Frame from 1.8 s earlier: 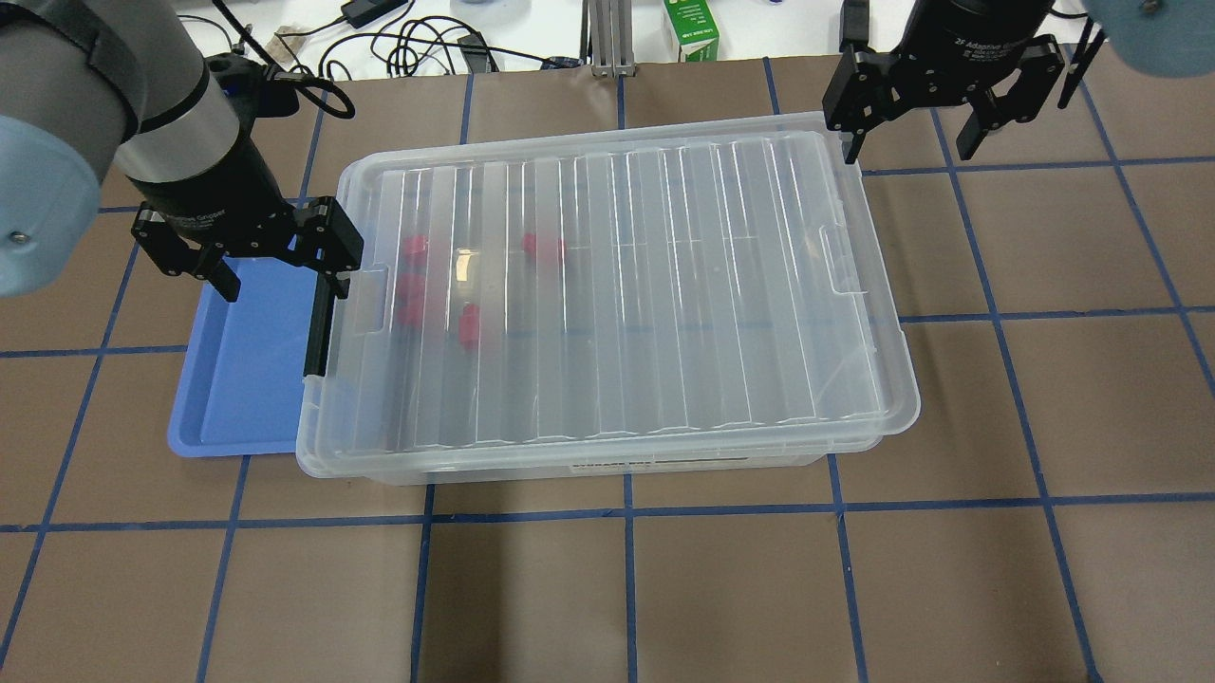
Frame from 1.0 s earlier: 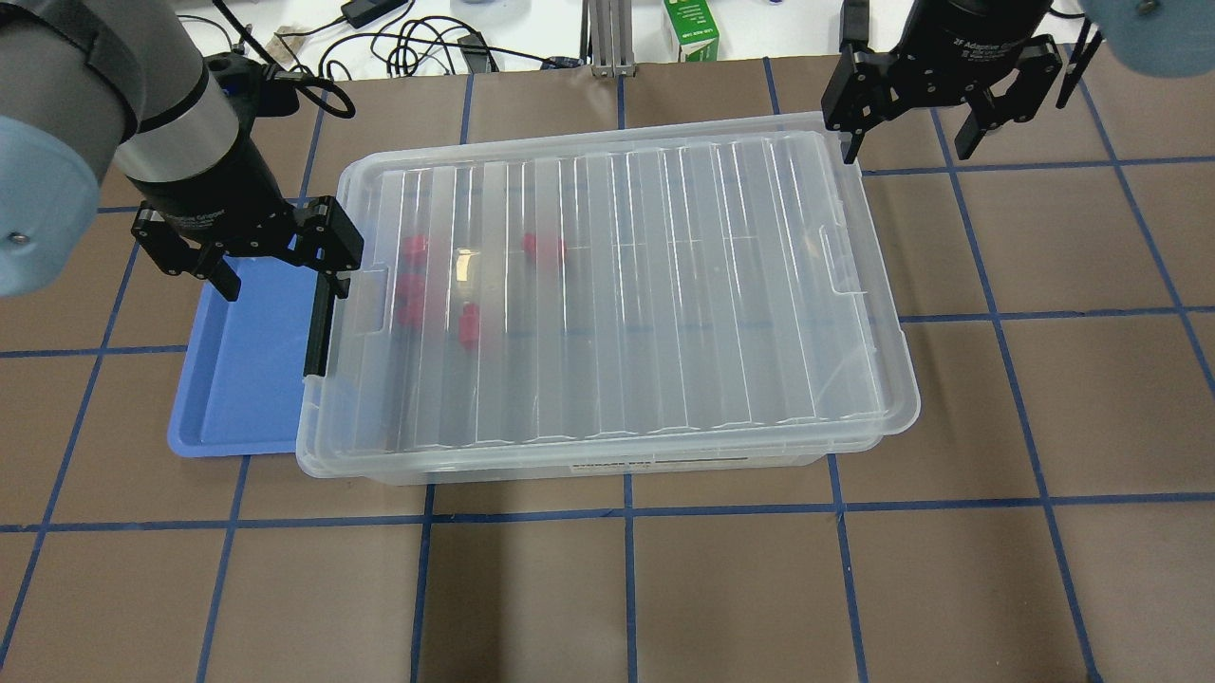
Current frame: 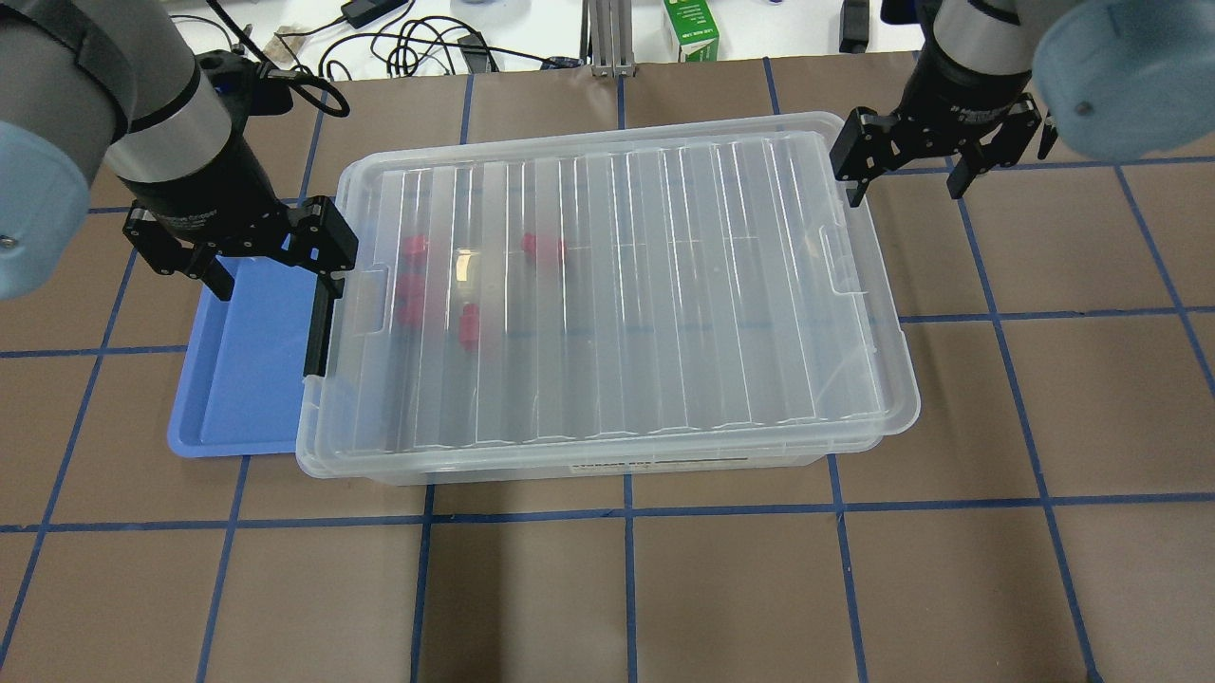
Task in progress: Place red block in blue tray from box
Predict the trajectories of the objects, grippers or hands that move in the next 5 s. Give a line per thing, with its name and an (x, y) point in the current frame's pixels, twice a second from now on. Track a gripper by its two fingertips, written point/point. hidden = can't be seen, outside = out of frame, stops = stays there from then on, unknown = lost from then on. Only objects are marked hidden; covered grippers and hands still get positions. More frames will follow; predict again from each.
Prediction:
clear plastic lid: (600, 285) (600, 285) (604, 284) (688, 279) (731, 276) (772, 272) (807, 269) stops
robot's left gripper: (237, 292)/(337, 290) (234, 292)/(335, 289) (231, 290)/(332, 287) (236, 288)/(336, 285) (262, 287)/(358, 280) (277, 279)/(370, 272) (334, 268)/(421, 261) (368, 271)/(445, 265) (393, 288)/(455, 284) (412, 312)/(470, 308) (425, 324)/(480, 320)
robot's right gripper: (855, 196)/(948, 190) (844, 249)/(926, 245) (859, 254)/(939, 249) (934, 252)/(1013, 244) (994, 251)/(1074, 242) (1046, 255)/(1128, 246) (1064, 255)/(1146, 247) (1060, 263)/(1140, 252) (1054, 267)/(1133, 254) (1053, 265)/(1131, 252) (1059, 254)/(1138, 240)

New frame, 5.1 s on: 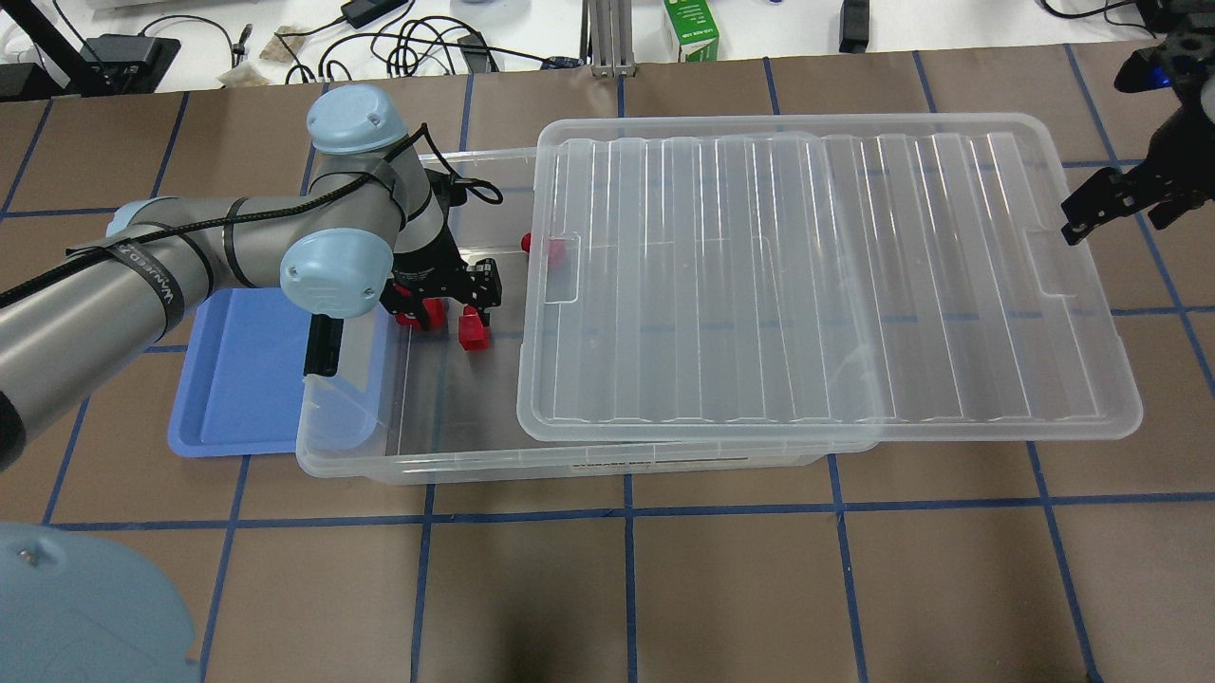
red block: (471, 326) (468, 324) (465, 322) (454, 307) (410, 244) (261, 184) (194, 230) (242, 291) (263, 317) (272, 331) (281, 336)
robot's left gripper: (429, 326)/(483, 322) (440, 334)/(492, 329) (450, 338)/(491, 334) (453, 322)/(477, 320) (411, 262)/(439, 260) (260, 196)/(291, 193) (188, 240)/(216, 239) (240, 300)/(264, 299) (262, 326)/(285, 325) (271, 339)/(293, 338) (266, 342)/(301, 340)
robot's right gripper: (1070, 237)/(1152, 223) (1130, 154)/outside (1067, 120)/(1173, 108) (903, 131)/(1011, 127) (878, 135)/(984, 133) (876, 134)/(982, 132) (892, 127)/(999, 124) (940, 118)/(1048, 117) (1017, 120)/(1125, 111) (1186, 162)/outside (1151, 230)/outside

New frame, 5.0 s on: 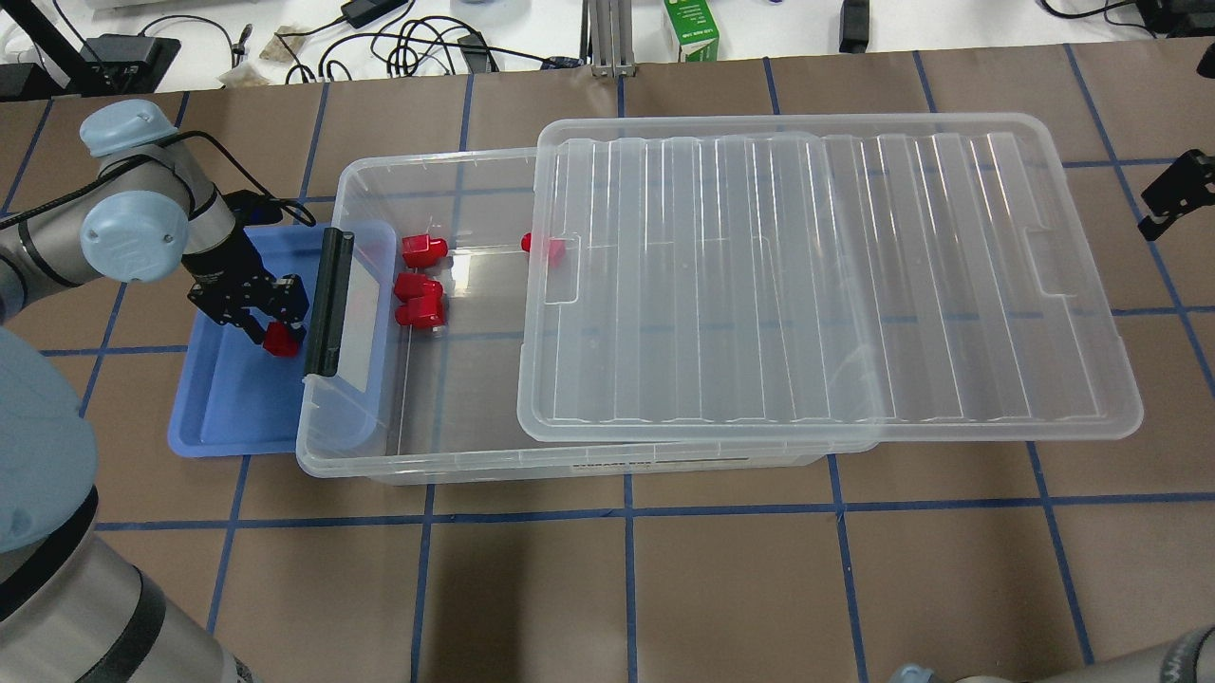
clear plastic lid: (807, 269) (801, 269) (780, 269) (739, 268) (693, 266) (659, 266) (637, 266) stops
robot's left gripper: (265, 342)/(301, 340) (236, 313)/(297, 311) (187, 260)/(258, 258) (212, 213)/(301, 212) (269, 271)/(365, 269) (260, 291)/(358, 292) (262, 300)/(359, 304) (257, 301)/(355, 306) stops
robot's right gripper: (1151, 231)/outside (1106, 250)/(1183, 241) (1067, 261)/(1142, 252) (1008, 242)/(1083, 230) (961, 234)/(1033, 219) (921, 230)/(992, 214) (900, 228)/(973, 212) (909, 202)/(983, 185) (979, 134)/(1070, 110) (930, 124)/(1035, 110) (855, 141)/(959, 129)

